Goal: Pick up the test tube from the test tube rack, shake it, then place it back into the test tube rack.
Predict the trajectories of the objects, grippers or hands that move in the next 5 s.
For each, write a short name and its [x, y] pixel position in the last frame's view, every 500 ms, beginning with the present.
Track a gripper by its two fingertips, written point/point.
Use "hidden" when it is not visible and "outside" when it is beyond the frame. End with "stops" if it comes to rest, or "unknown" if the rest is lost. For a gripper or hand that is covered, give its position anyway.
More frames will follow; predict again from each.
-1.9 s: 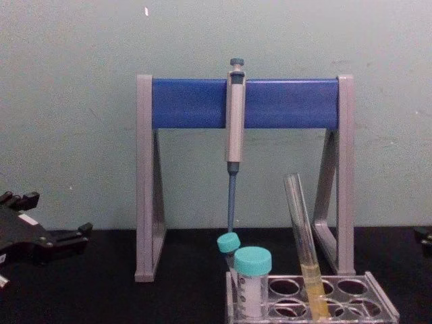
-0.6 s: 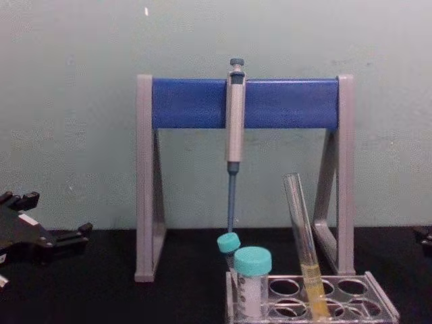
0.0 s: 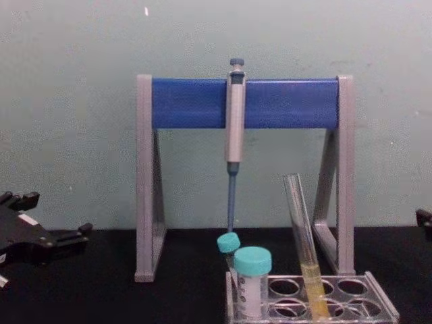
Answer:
glass test tube with yellow liquid: [306, 251] [306, 251] [306, 251] [306, 251] [306, 251] [306, 251] [306, 251] [306, 251] [308, 250] [309, 250] [319, 207]
robot's right gripper: [422, 216]/outside [389, 188]/outside [328, 211]/[367, 180] [297, 221]/[335, 192] [284, 223]/[321, 197] [281, 225]/[318, 200] [281, 225]/[318, 200] [283, 223]/[315, 202] [293, 216]/[307, 207] [297, 215]/[306, 209] [303, 198]/[312, 193]

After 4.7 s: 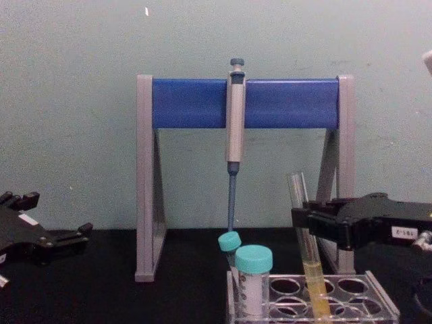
glass test tube with yellow liquid: [309, 250] [326, 179] [344, 107] [341, 109] [342, 122] [355, 146] [361, 121] [355, 107] [356, 112] [358, 117] [365, 120]
robot's right gripper: [297, 215]/[306, 209] [313, 162]/[321, 158] [348, 64]/[358, 63] [347, 70]/[357, 68] [336, 67]/[345, 65] [352, 109]/[358, 104] [363, 76]/[374, 69] [342, 69]/[350, 70] [362, 113]/[370, 108] [351, 84]/[361, 77] [328, 76]/[336, 75]

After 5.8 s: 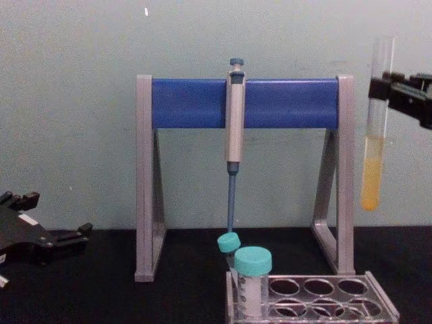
glass test tube with yellow liquid: [377, 124] [341, 98] [338, 133] [342, 138] [337, 156] [330, 177] [323, 198] [320, 218] [318, 234] [316, 243] [315, 250]
robot's right gripper: [374, 85]/[384, 80] [346, 54]/[355, 54] [340, 87]/[346, 85] [343, 96]/[351, 92] [340, 103]/[347, 99] [331, 132]/[338, 127] [321, 157]/[328, 152] [315, 179]/[322, 173] [312, 196]/[318, 190] [309, 210]/[316, 204] [307, 217]/[314, 210]

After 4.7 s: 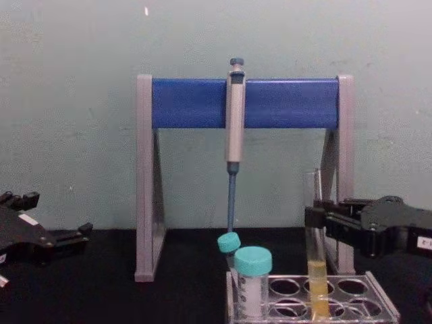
glass test tube with yellow liquid: [316, 247] [315, 250] [313, 251] [306, 251] stops
robot's right gripper: [309, 213]/[315, 207] [307, 217]/[314, 211] [307, 217]/[314, 210] [299, 222]/[317, 205] [295, 228]/[324, 200] [329, 148]/[366, 131] [382, 188]/outside [384, 233]/outside stops

